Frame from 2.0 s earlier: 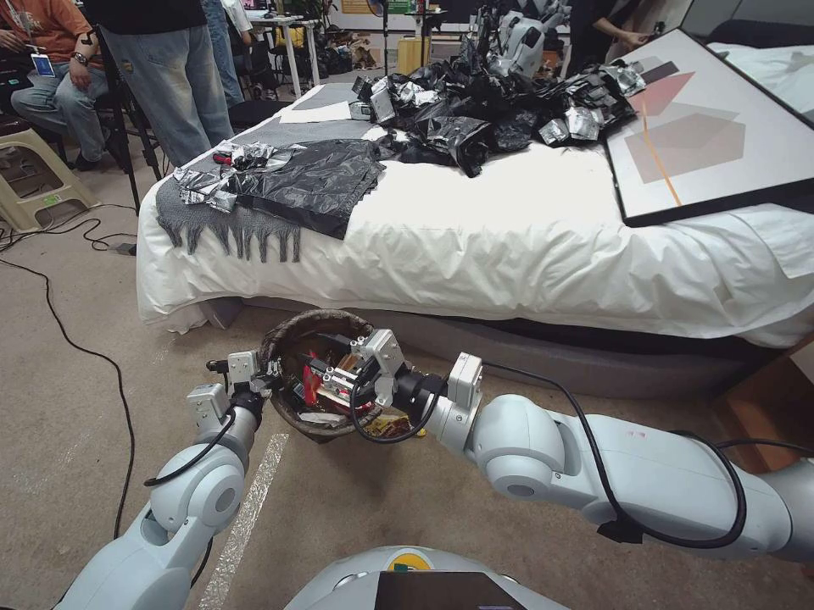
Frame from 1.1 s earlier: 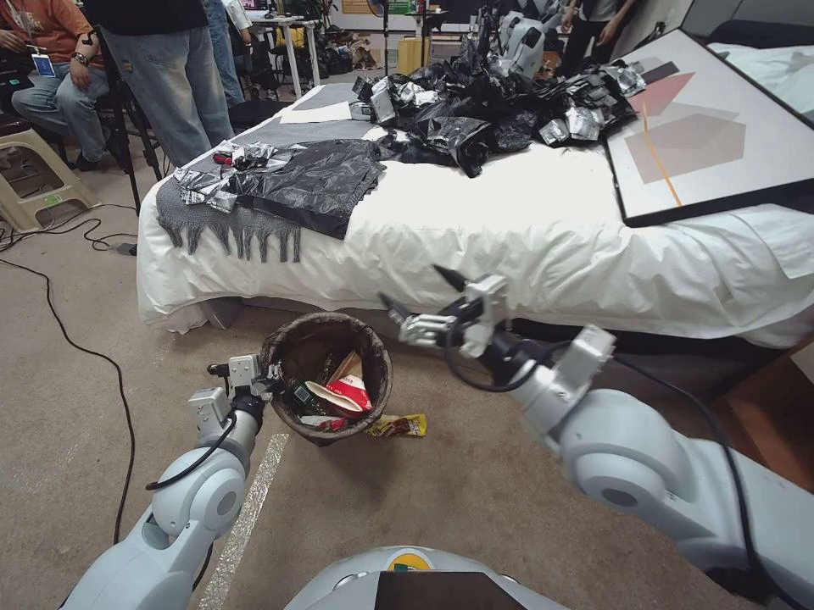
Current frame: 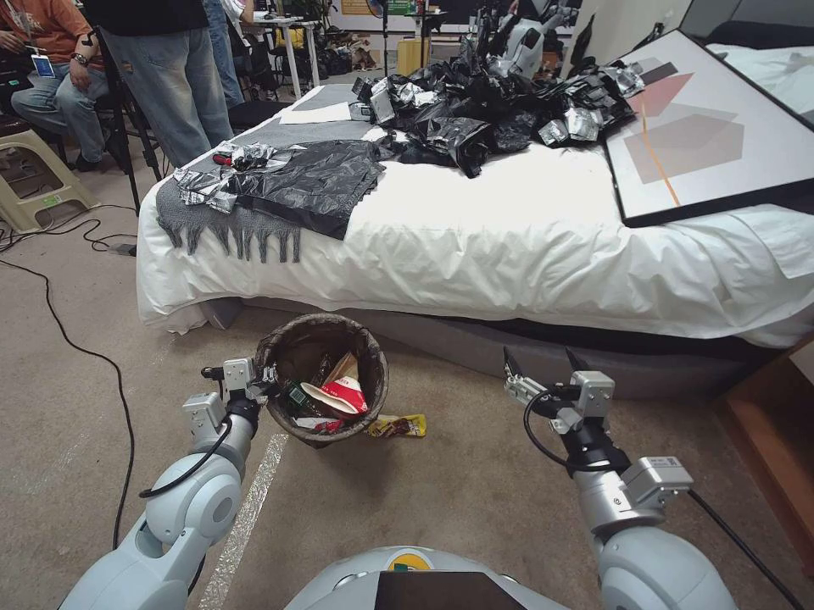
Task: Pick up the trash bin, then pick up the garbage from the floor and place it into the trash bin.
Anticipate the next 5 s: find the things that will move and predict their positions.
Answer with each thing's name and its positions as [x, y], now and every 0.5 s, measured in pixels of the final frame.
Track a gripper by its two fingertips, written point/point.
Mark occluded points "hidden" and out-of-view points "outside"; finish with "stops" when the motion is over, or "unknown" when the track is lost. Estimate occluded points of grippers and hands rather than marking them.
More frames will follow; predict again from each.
trash bin with dark liner: [322, 380] [323, 380] [314, 379] [309, 376] [309, 373] [306, 371] stops
red and white paper cup: [336, 395] [338, 395] [329, 393] [325, 390] [325, 387] [322, 385] stops
robot's left gripper: [275, 352]/[277, 351] [276, 352]/[279, 351] [267, 351]/[270, 350] [259, 348]/[262, 348] [261, 349]/[263, 348] [259, 347]/[262, 346] [254, 345]/[256, 344] stops
robot's right gripper: [566, 352]/[508, 350] [551, 346]/[495, 348] [494, 340]/[447, 358] [471, 342]/[432, 370] [466, 353]/[431, 385] [428, 368]/[402, 403] [419, 389]/[396, 423] [418, 397]/[397, 430] [425, 400]/[405, 432] [427, 397]/[410, 424] [413, 397]/[397, 422]

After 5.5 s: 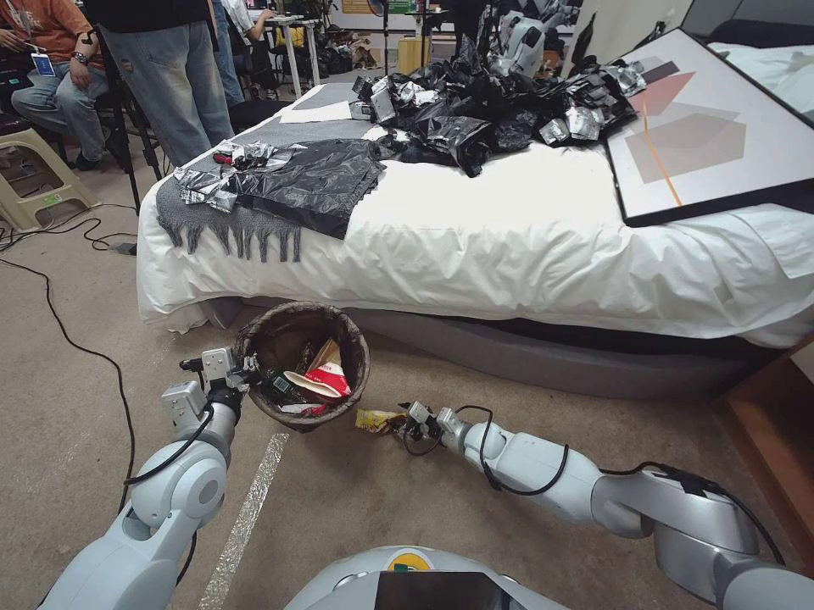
trash bin with dark liner: [301, 367] [301, 366] [301, 363] [302, 363] [303, 363] [305, 363] [309, 367] [316, 370] [317, 369] stops
red and white paper cup: [319, 380] [319, 379] [319, 377] [320, 377] [321, 377] [323, 377] [326, 381] [331, 385] [334, 384] stops
yellow snack wrapper: [388, 423] [384, 424] [385, 417] [401, 391] [417, 365] [435, 337] [426, 276] [379, 269] [335, 314] [317, 334] [316, 347]
robot's left gripper: [253, 342]/[256, 341] [253, 340]/[255, 339] [253, 338]/[255, 338] [255, 338]/[257, 338] [253, 339]/[256, 338] [257, 338]/[260, 338] [261, 340]/[264, 339] [270, 342]/[272, 341] stops
robot's right gripper: [399, 403]/[387, 422] [392, 409]/[383, 425] [393, 418]/[393, 418] [400, 403]/[400, 403] [407, 370]/[406, 370] [452, 347]/[451, 347] [450, 277]/[450, 277] [408, 281]/[407, 282] [364, 320]/[364, 320] [340, 353]/[340, 353] [338, 353]/[331, 360]

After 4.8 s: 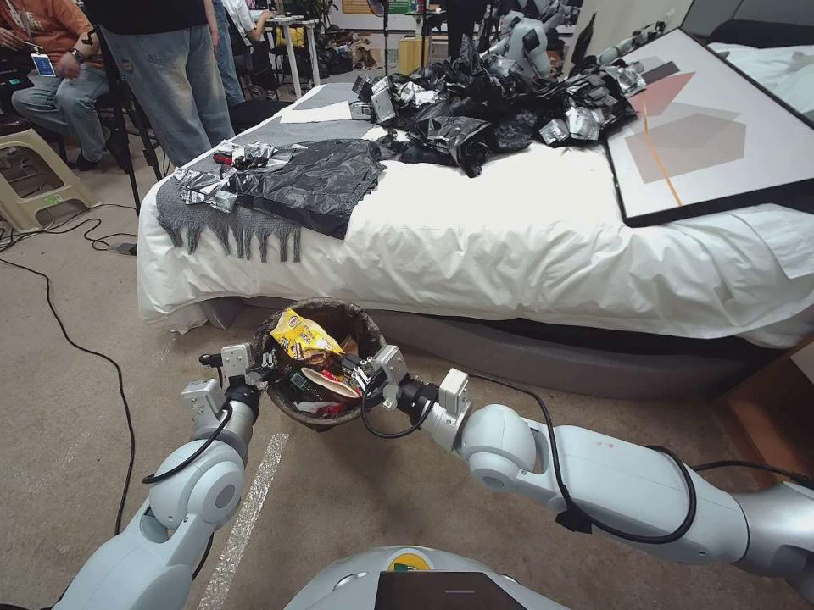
yellow snack wrapper: [312, 342] [322, 354] [324, 360] [322, 366] [320, 371] stops
robot's left gripper: [273, 337]/[275, 337] [272, 336]/[275, 336] [273, 336]/[276, 336] [270, 342]/[273, 341] [269, 346]/[272, 345] [268, 347]/[271, 347] [268, 349]/[271, 348] [262, 350]/[265, 349] stops
robot's right gripper: [335, 357]/[335, 357] [345, 347]/[326, 366] [355, 330]/[318, 364] [465, 245]/[417, 261] [587, 306]/[526, 306] [611, 337]/[547, 328] [600, 341]/[536, 332] [581, 340]/[520, 334] [569, 337]/[510, 334] stops

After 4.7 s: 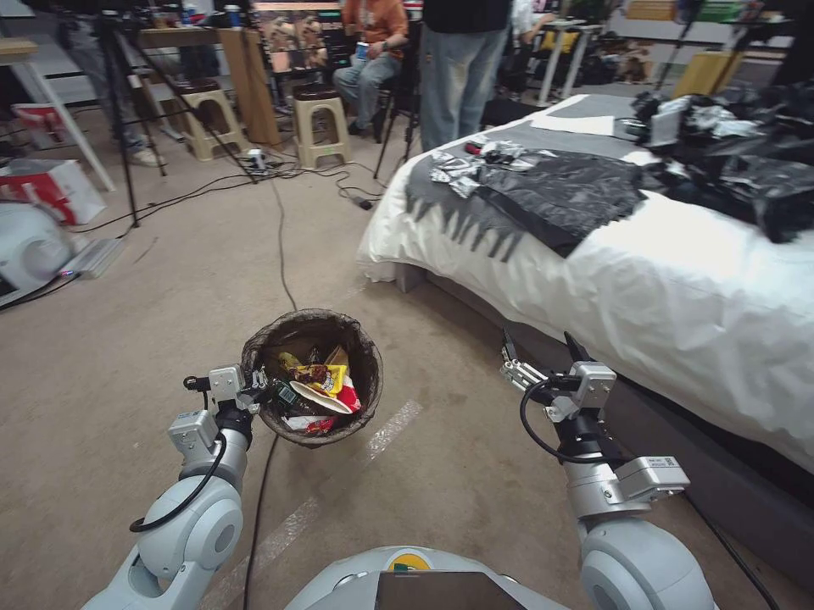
trash bin with dark liner: [313, 377] [312, 377] [312, 377] [312, 376] [329, 383] [347, 398] [348, 413] [342, 421] [338, 419] [342, 422] [343, 423]
red and white paper cup: [328, 394] [327, 394] [326, 394] [326, 392] [346, 401] [365, 413] [367, 421] [362, 423] [358, 418] [363, 426] [364, 428]
yellow snack wrapper: [315, 375] [314, 375] [313, 375] [314, 373] [332, 380] [353, 394] [357, 406] [352, 410] [349, 406] [353, 410] [354, 412]
robot's left gripper: [259, 353]/[262, 353] [260, 353]/[263, 352] [260, 352]/[263, 351] [259, 352]/[262, 351] [272, 349]/[275, 349] [300, 361]/[303, 361] [308, 379]/[310, 378] [304, 394]/[306, 394] [298, 395]/[300, 394] [295, 397]/[306, 393] [286, 401]/[318, 389]
robot's right gripper: [565, 335]/[507, 332] [561, 336]/[503, 333] [560, 335]/[502, 333] [559, 335]/[502, 333] [560, 336]/[504, 332] [563, 335]/[506, 331] [563, 335]/[507, 330] [553, 335]/[500, 331] stops

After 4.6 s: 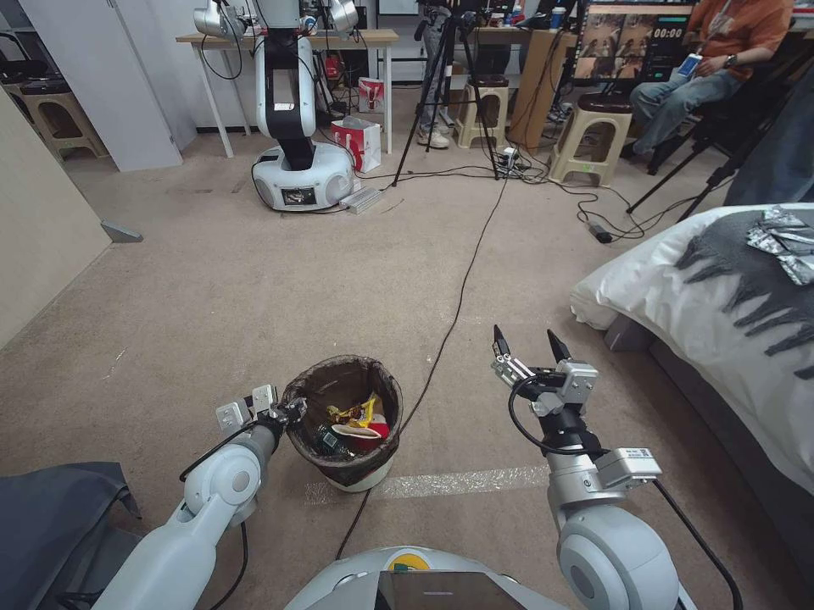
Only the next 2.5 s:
robot's left gripper: [293, 398]/[309, 392] [283, 401]/[320, 387] [267, 352]/[312, 343] [181, 349]/[248, 340] [197, 376]/[259, 365] [197, 376]/[259, 366]
robot's right gripper: [549, 333]/[499, 329] [547, 335]/[497, 330] [551, 336]/[498, 331] [609, 351]/[545, 339] [600, 361]/[535, 352] [600, 361]/[535, 352]

